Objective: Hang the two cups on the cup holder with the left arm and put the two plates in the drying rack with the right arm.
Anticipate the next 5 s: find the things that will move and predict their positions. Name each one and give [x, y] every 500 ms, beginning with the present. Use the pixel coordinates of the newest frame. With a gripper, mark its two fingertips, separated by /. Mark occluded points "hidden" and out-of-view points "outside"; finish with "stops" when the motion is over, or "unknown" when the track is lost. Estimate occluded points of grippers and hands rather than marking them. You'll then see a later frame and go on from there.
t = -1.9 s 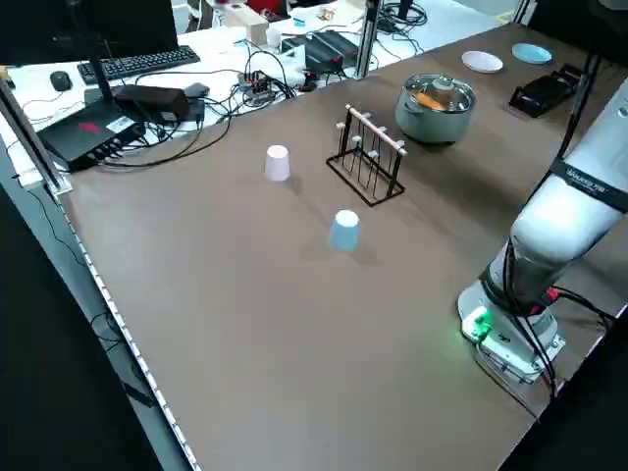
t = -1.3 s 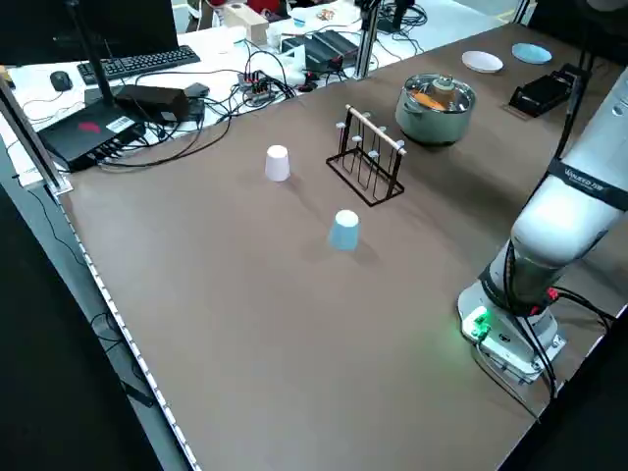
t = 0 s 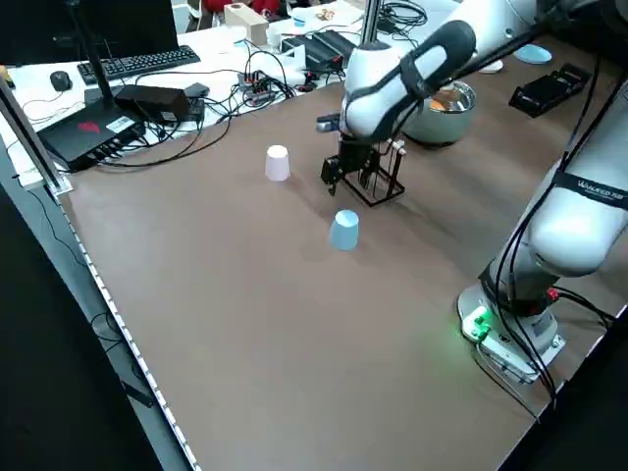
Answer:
light blue cup: [344, 231] [344, 231] [344, 231] [345, 231] [345, 231] [336, 204] [336, 157] [352, 87] [354, 104] [355, 121] [356, 138]
light blue plate: [532, 53] [532, 53] [532, 53] [532, 54] [533, 55] [540, 37] [553, 27] [574, 32] [574, 45] [574, 57] [574, 68]
left black gripper: [332, 193]/[364, 187] [330, 210]/[362, 203] [329, 226]/[360, 218] [331, 228]/[360, 219] [334, 228]/[359, 219] [325, 200]/[351, 191] [327, 153]/[351, 142] [343, 83]/[365, 71] [344, 101]/[365, 88] [346, 119]/[365, 106] [346, 132]/[364, 119]

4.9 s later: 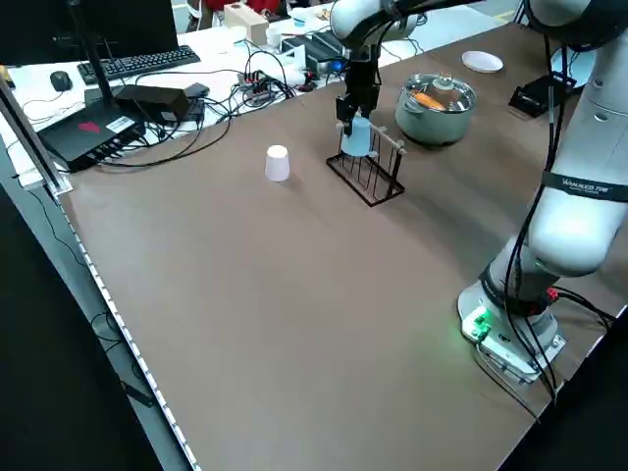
light blue cup: [356, 136] [356, 145] [355, 152] stops
pale pink cup: [278, 163] [278, 163] [278, 163] [278, 163] [278, 163] [278, 163] [277, 163] [278, 160] [284, 149] [290, 139] [307, 125]
left black gripper: [347, 134]/[365, 121] [336, 119]/[357, 107] [320, 106]/[346, 96] [280, 112]/[311, 106] [265, 131]/[297, 126] [260, 152]/[291, 146] [260, 163]/[289, 156] [264, 161]/[292, 154] [271, 151]/[297, 141] [278, 141]/[301, 128] [296, 126]/[316, 111]

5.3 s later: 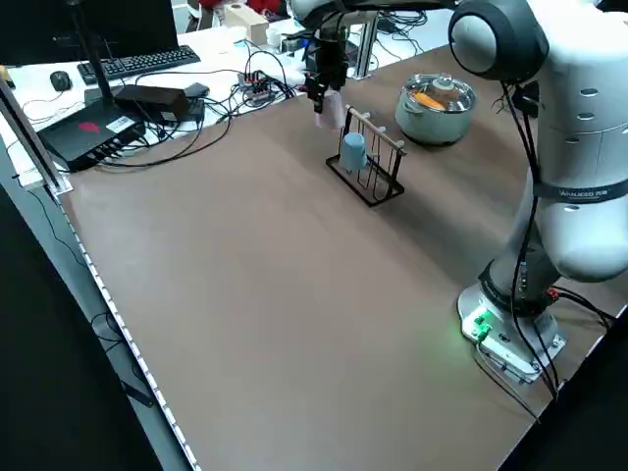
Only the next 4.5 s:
pale pink cup: [330, 110] [336, 120] [342, 131] [340, 135] [338, 137] stops
left black gripper: [319, 112]/[337, 96] [325, 122]/[343, 107] [332, 133]/[349, 117] [331, 120]/[350, 107] [329, 104]/[350, 94] [329, 87]/[351, 80] [340, 63]/[366, 59] [352, 38]/[381, 38] [361, 27]/[392, 26] [365, 24]/[398, 21]

